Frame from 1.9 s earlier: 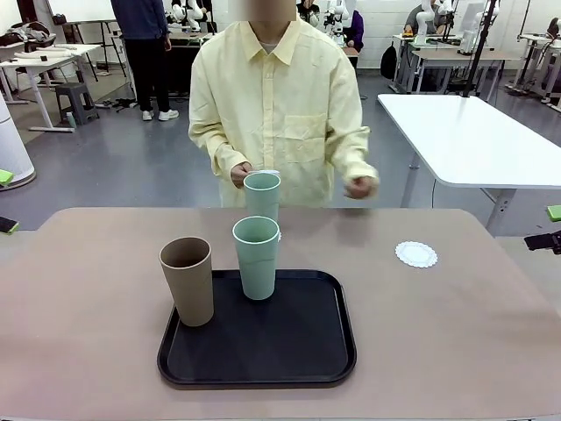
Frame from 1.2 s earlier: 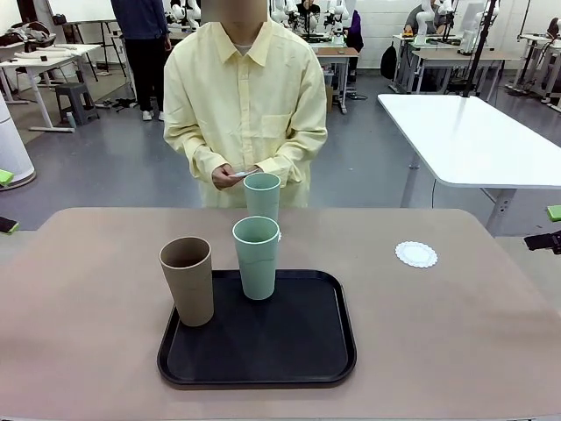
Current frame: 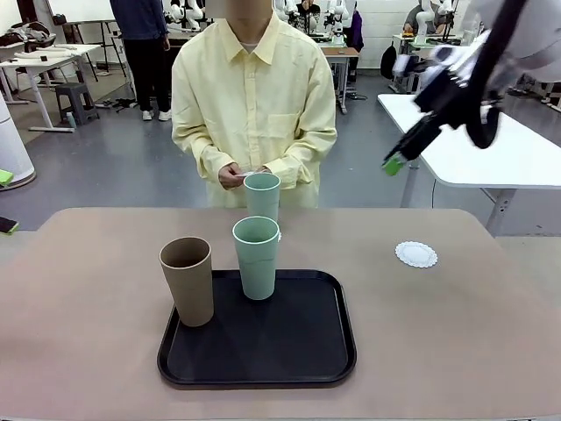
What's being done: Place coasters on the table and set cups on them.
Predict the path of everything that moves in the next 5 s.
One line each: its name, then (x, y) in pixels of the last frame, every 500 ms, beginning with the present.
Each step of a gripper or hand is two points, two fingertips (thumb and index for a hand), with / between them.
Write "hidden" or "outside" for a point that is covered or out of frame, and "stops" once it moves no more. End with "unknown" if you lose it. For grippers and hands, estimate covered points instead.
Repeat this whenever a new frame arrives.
hand on the left: (240, 173)/(246, 177) (252, 173)/(254, 178) stops
hand on the right: (258, 171)/(255, 177) (269, 172)/(267, 178) stops
robot's right gripper: (384, 164)/(382, 173) (340, 183)/(339, 203) (342, 175)/(340, 196) (321, 174)/(321, 202) (306, 210)/(306, 237) (309, 231)/(312, 256) (306, 236)/(309, 263) (303, 237)/(308, 264) (282, 241)/(286, 266) (275, 245)/(280, 270) (265, 252)/(271, 277)

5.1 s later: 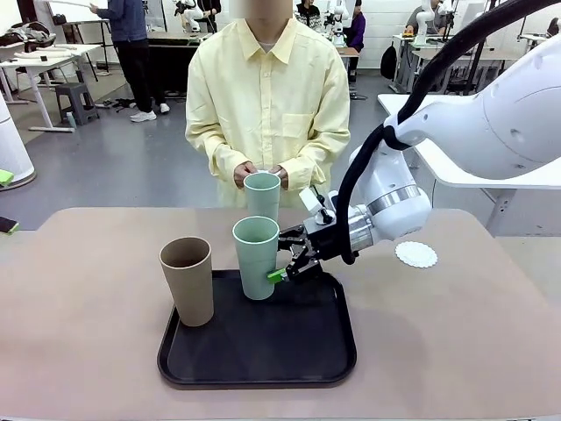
light green cup: (257, 257) (257, 257) (255, 257) (261, 251) (302, 214) (361, 183) (417, 189) (473, 196) (472, 188) (441, 188) (431, 193)
robot's right gripper: (263, 254)/(269, 278) (254, 258)/(261, 282) (245, 268)/(247, 275) (248, 264)/(252, 276) (293, 213)/(295, 234) (331, 189)/(330, 208) (340, 190)/(339, 207) (457, 201)/(454, 214) (458, 193)/(455, 207) (427, 192)/(423, 209) (425, 193)/(421, 209)

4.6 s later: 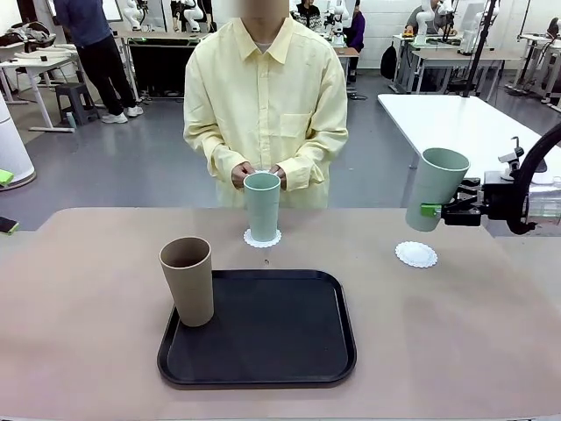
light green cup: (435, 188) (429, 195) (424, 202) (420, 210) (419, 218) (422, 220) (425, 221) (426, 223) stops
robot's right gripper: (425, 192)/(421, 209) (425, 193)/(421, 209) (423, 196)/(418, 213) (410, 215)/(408, 232) (411, 221)/(410, 237) (415, 222)/(415, 238) (413, 223)/(413, 239) (415, 226)/(415, 241) (418, 225)/(418, 242) (419, 225)/(420, 243) (419, 228)/(421, 246)

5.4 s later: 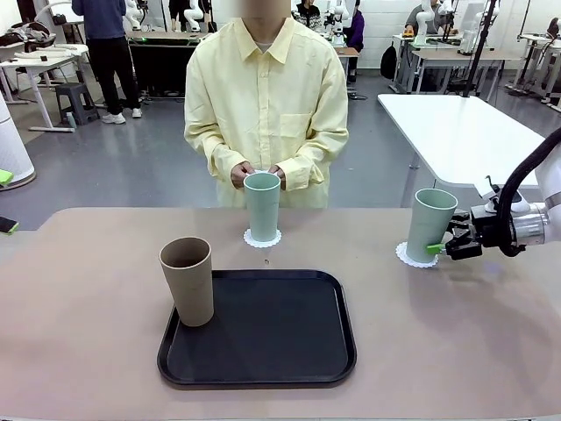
robot's right gripper: (424, 231)/(427, 250) (438, 243)/(441, 261) (474, 238)/(476, 259) (518, 218)/(518, 244) (520, 180)/(518, 210) (526, 182)/(523, 211) (524, 182)/(522, 211) (524, 182)/(521, 211) (555, 201)/(553, 203) outside outside

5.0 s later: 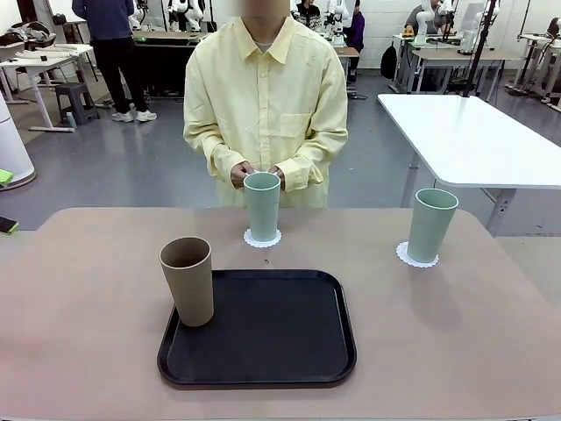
white scalloped coaster: (261, 175) (261, 175) (260, 176) (218, 197) (150, 232) (96, 260) stops
hand on the left: (253, 172)/(255, 177) (253, 173)/(254, 178) (251, 173)/(253, 179) (211, 194)/(208, 196) (146, 228)/(134, 225) (95, 257)/(75, 249) (181, 198)/(175, 203) (259, 165)/(267, 173) outside outside outside
hand on the right: (269, 172)/(267, 178) (268, 172)/(267, 178) (268, 172)/(266, 178) (265, 168)/(261, 176) (261, 162)/(254, 172) (258, 157)/(246, 169) (252, 156)/(242, 168) (245, 158)/(240, 167) outside outside outside
robot's left gripper: (8, 183)/(15, 227) (9, 183)/(15, 227) (9, 183)/(15, 227) (9, 183)/(15, 227) (9, 183)/(15, 227) (9, 183)/(15, 227) (9, 183)/(15, 227) (17, 197)/(27, 227) (66, 213)/(73, 204) (90, 231)/(93, 214) (88, 226)/(91, 208)

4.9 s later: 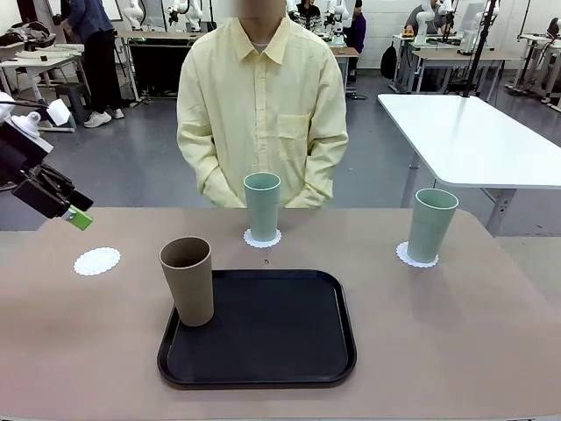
robot's left gripper: (88, 225)/(91, 208) (100, 243)/(117, 220) (103, 258)/(129, 229) (131, 274)/(147, 242) (137, 280)/(154, 249) (137, 280)/(153, 249) (144, 300)/(162, 268) (153, 303)/(169, 269) (161, 306)/(177, 274) (167, 304)/(184, 273) (174, 305)/(191, 273)

